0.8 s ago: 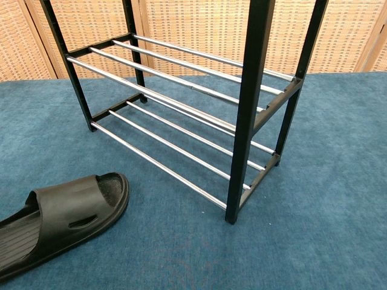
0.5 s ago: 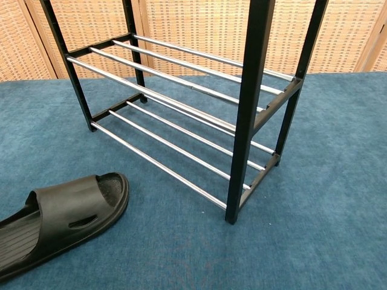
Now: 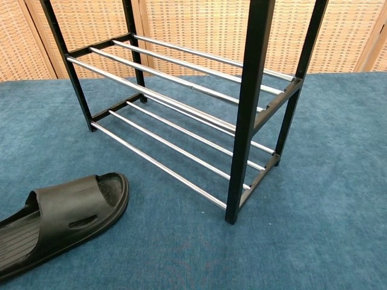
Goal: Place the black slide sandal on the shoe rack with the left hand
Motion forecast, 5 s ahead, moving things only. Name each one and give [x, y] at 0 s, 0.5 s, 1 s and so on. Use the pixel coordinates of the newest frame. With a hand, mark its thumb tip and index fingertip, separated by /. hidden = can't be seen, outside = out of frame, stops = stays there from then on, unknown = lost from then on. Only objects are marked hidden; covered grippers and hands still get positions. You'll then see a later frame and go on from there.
black slide sandal: [51, 226] [51, 226] [47, 222] [46, 216] [46, 215] [46, 215] [46, 215] [46, 213] [36, 201] [12, 161] [0, 90]
black five-fingered left robot hand: outside [24, 279]/[7, 234] [22, 288]/[15, 251] [13, 230]/[3, 213] outside [0, 227]/[2, 174] [0, 236]/[21, 176] [8, 244]/[36, 183] [6, 233]/[25, 180] outside outside

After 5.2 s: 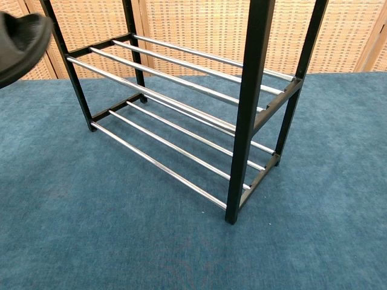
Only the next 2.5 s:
black slide sandal: [0, 57] [45, 43] [97, 40] [109, 41] [117, 52] [115, 50]
black five-fingered left robot hand: outside [10, 76]/[25, 29] [74, 61]/[79, 24] [94, 59]/[91, 26] [99, 53]/[97, 29] [91, 52]/[88, 8]

